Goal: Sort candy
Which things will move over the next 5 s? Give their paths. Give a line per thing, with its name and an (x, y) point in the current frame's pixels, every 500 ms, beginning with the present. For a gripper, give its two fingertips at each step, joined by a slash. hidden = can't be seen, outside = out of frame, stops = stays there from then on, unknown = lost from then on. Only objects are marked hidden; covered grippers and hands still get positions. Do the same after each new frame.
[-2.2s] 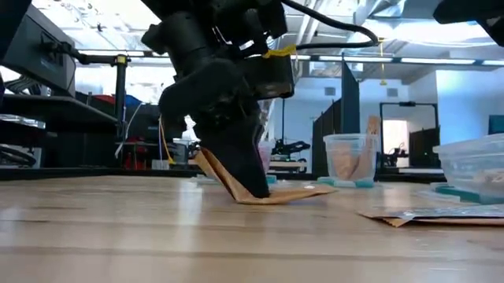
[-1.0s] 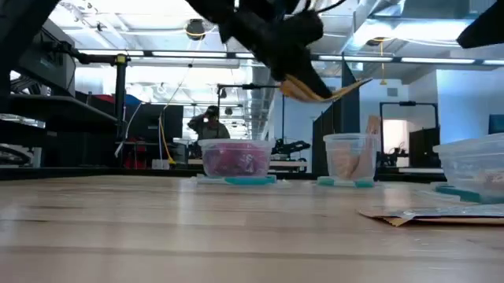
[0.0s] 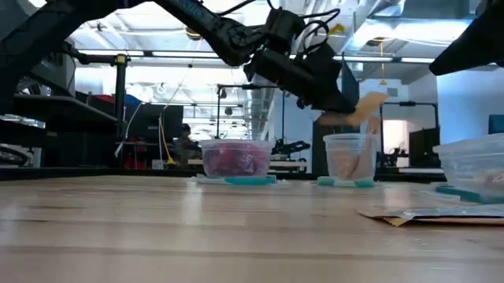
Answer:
brown paper wrapper: (354, 112) (343, 142) (343, 142) (344, 146) (344, 152) (344, 157) (344, 160) (345, 161) (350, 161) (354, 161) (354, 161)
folded brown paper strip: (365, 148) (365, 148) (365, 148) (365, 148) (364, 147) (363, 146) (363, 148) (360, 155) (362, 159) (366, 159) (366, 158)
left gripper: (350, 113)/(355, 109) (302, 94)/(310, 90) (213, 65)/(217, 62) (189, 79)/(192, 75) (188, 79)/(191, 76) (188, 79)/(191, 76) stops
right gripper: (432, 74)/(429, 68) (421, 68)/(418, 64) (356, 90)/(352, 86) (355, 139)/(351, 137) (367, 120)/(363, 118) (378, 102)/(375, 99) (378, 110)/(374, 107) (370, 138)/(365, 135) (364, 154)/(359, 152) (359, 135)/(355, 132) (408, 120)/(413, 117)

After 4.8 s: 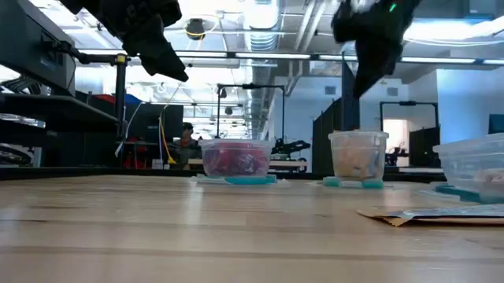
brown paper wrapper: (354, 161) (354, 161) (354, 161) (354, 161) (354, 161) (354, 161) (359, 165) (355, 164) (352, 164) (353, 164) (342, 154)
brown wrapper with silvery label: (441, 215) (441, 215) (439, 214) (431, 183) (367, 71) (359, 128) (363, 154) (359, 153) (355, 152) (356, 152) (347, 144)
folded brown paper strip: (366, 158) (366, 158) (366, 158) (366, 158) (366, 158) (366, 158) (371, 163) (367, 162) (363, 162) (364, 161) (356, 152)
tall clear plastic container: (358, 156) (358, 156) (358, 156) (358, 156) (358, 156) (358, 156) (363, 157) (359, 157) (355, 156) (356, 156) (347, 144)
left gripper: (185, 82)/(188, 79) (185, 83)/(188, 79) (181, 85)/(185, 82) (180, 87)/(184, 84) (180, 86)/(184, 83) (180, 87)/(184, 84) (180, 88)/(184, 85) (182, 93)/(185, 89) (183, 97)/(187, 94) stops
right gripper: (357, 99)/(353, 96) (484, 153)/(502, 149) (452, 206)/(494, 221) (457, 189)/(467, 195) (365, 72)/(370, 75) (360, 128)/(364, 130) (359, 158)/(364, 160) (359, 147)/(364, 150) (360, 136)/(364, 140) (360, 141)/(363, 147) (348, 139)/(348, 144)

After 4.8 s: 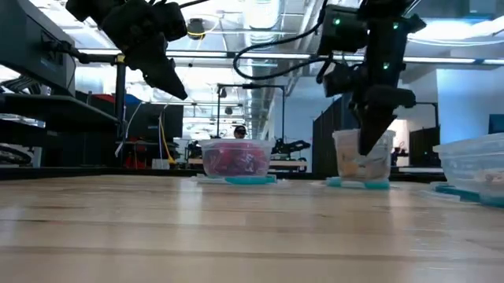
brown paper wrapper: (360, 164) (316, 139) (310, 164) stops
brown wrapper with silvery label: (363, 153) (322, 129) (317, 156) stops
folded brown paper strip: (371, 161) (333, 139) (330, 163) stops
tall clear plastic container: (364, 156) (323, 127) (316, 154) stops
clear lid with teal seal: (358, 184) (358, 183) (358, 183) (358, 183) (358, 183) (354, 184) (358, 130) (350, 66) (328, 1) (317, 3) (317, 0)
left gripper: (184, 100)/(187, 97) (182, 97)/(186, 95) (178, 101)/(182, 97) (176, 102)/(180, 99) (174, 103)/(178, 100) (174, 103)/(178, 100) (192, 81)/(196, 78) (222, 57)/(224, 51) (266, 29)/(264, 18) (287, 7)/(284, 0) (283, 3)/(286, 0)
right gripper: (362, 150)/(364, 156) (328, 121)/(324, 127) (335, 114)/(328, 108) (347, 149)/(349, 149) (357, 179)/(366, 183) (358, 186)/(363, 190) (363, 120)/(368, 124) (365, 57)/(370, 61) (361, 8)/(366, 13) (352, 7)/(358, 13) (354, 9)/(361, 17)

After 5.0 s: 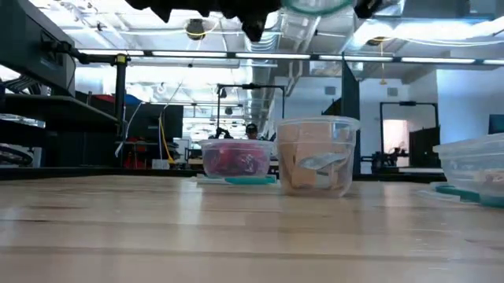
clear lid with teal seal: (317, 0) (310, 64) (315, 90) (317, 88) (317, 89) (316, 95) (318, 87) (318, 90) stops
left gripper: (283, 3)/(286, 0) (286, 50)/(288, 47) (291, 77)/(294, 74) (296, 74)/(298, 70) (294, 73)/(297, 70) (292, 79)/(295, 76) (293, 70)/(295, 67) (294, 75)/(296, 72) stops
right gripper: (354, 9)/(361, 17) (379, 39)/(382, 42) (389, 69)/(392, 74) (392, 81)/(395, 86) stops

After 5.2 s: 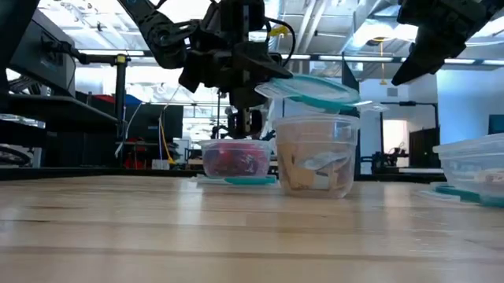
clear lid with teal seal: (317, 93) (317, 97) (314, 101) (310, 103) (306, 106) (308, 101) (319, 71) (324, 98) (324, 109) (319, 107) (314, 109)
left gripper: (291, 79)/(293, 75) (293, 96)/(287, 64) (292, 104)/(289, 75) (289, 110)/(293, 88) (287, 116)/(289, 94) (281, 113)/(286, 91) (283, 79)/(297, 59) (291, 99)/(306, 85) (302, 110)/(308, 95) (294, 118)/(296, 97) (282, 124)/(284, 102)
right gripper: (391, 81)/(395, 86) (391, 81)/(395, 86) (371, 74)/(374, 79) (340, 74)/(344, 78) (306, 103)/(311, 106) (339, 100)/(343, 104) (379, 84)/(384, 88) (391, 62)/(395, 67) (390, 58)/(394, 63) (369, 60)/(373, 64) (329, 72)/(334, 76)

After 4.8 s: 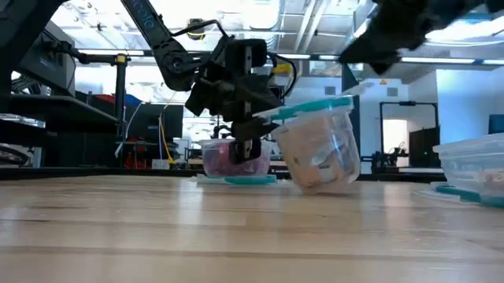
brown paper wrapper: (314, 158) (311, 161) (304, 163) (289, 164) (275, 163) (265, 163) (255, 163) (255, 163) (269, 163) stops
brown wrapper with silvery label: (320, 149) (317, 154) (311, 156) (295, 156) (280, 155) (269, 155) (258, 154) (258, 154) (268, 154) stops
folded brown paper strip: (332, 152) (329, 158) (321, 162) (305, 162) (291, 162) (281, 161) (272, 161) (272, 161) (283, 161) stops
tall clear plastic container: (317, 149) (315, 153) (308, 155) (292, 155) (278, 155) (268, 154) (257, 154) (257, 154) (269, 155) stops
clear lid with teal seal: (313, 107) (317, 111) (314, 116) (309, 118) (323, 134) (349, 161) (375, 187) (375, 187) (373, 190) (367, 191) (368, 195)
left gripper: (280, 126)/(283, 105) (286, 121)/(284, 97) (284, 119)/(281, 98) (270, 118)/(268, 97) (239, 114)/(243, 97) (201, 108)/(215, 100) (163, 103)/(187, 104) (194, 157)/(199, 123) (224, 187)/(217, 141) (217, 186)/(220, 139) (225, 185)/(228, 136)
right gripper: (337, 58)/(341, 63) (317, 92)/(322, 96) (311, 108)/(317, 111) (310, 108)/(316, 112) (319, 111)/(325, 115) (337, 116)/(342, 120) (355, 121)/(359, 126) (358, 169)/(367, 173) (366, 180)/(376, 182) (354, 182)/(367, 185) (352, 184)/(367, 187)

